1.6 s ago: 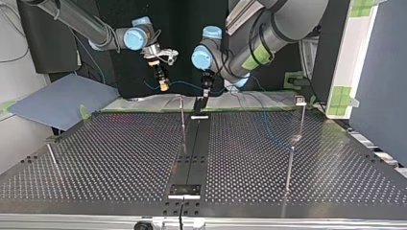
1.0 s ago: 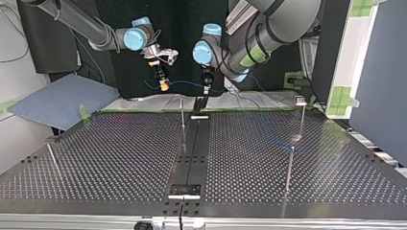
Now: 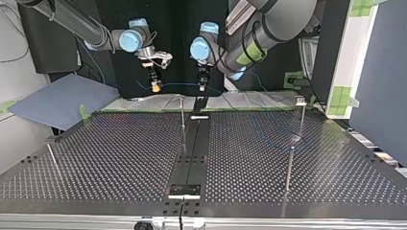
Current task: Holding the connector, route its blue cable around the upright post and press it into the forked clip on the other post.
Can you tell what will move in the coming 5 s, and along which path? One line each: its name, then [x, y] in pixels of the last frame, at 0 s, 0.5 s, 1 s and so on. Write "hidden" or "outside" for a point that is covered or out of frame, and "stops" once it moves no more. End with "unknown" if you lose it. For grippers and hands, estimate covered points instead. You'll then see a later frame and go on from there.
blue cable with connector: [240, 109] [237, 110] [234, 112] [233, 112] [233, 110] [232, 111] [231, 113] [230, 115] [230, 117] [230, 120] [230, 122]
robot's left gripper: [202, 89] [199, 90] [197, 90] [198, 89] [199, 84] [196, 87] [194, 92] [195, 95] [196, 100] [195, 105] [198, 111]
robot's right gripper: [157, 87] [152, 89] [150, 90] [148, 91] [149, 85] [147, 91] [145, 98] [144, 98] [143, 99] [142, 101] [138, 103]

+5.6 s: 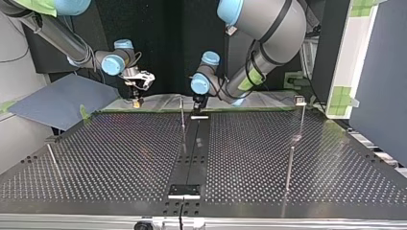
robot's left gripper: [197, 104] [192, 98] [189, 91] [188, 92] [194, 91] [194, 95] [191, 92] [195, 97] [194, 99] [211, 105] [216, 103]

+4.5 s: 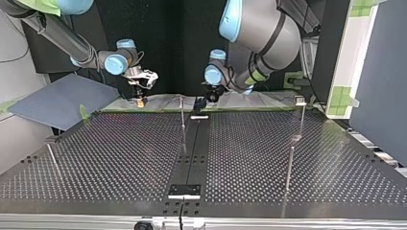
blue cable with connector: [231, 120] [232, 120] [232, 120] [233, 119] [234, 123] [234, 130] [235, 134] [236, 134] [238, 135] stops
robot's left gripper: [211, 105] [216, 103] [218, 103] [219, 97] [223, 115] [225, 134] [227, 142] [233, 147] [243, 149] [259, 153] [275, 160]

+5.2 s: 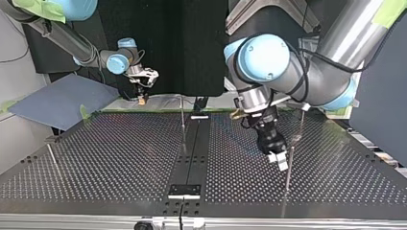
robot's left gripper: [278, 163] [303, 173] [330, 189] [334, 194] [327, 194] [327, 188] [325, 175] [311, 166] [306, 167] [296, 161] [301, 152]

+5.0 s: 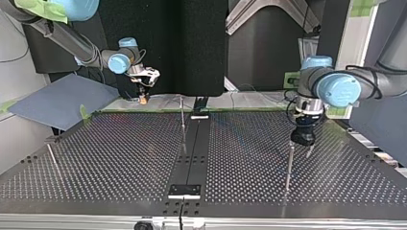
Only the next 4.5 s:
robot's left gripper: [301, 152] [311, 144] [291, 124] [271, 104] [258, 82] [245, 60] [235, 49] [218, 49] [219, 50] [221, 58]
robot's right gripper: [145, 99] [145, 99] [146, 99] [146, 99] [146, 99] [146, 99] [147, 99] [144, 99] [135, 101] [129, 105]

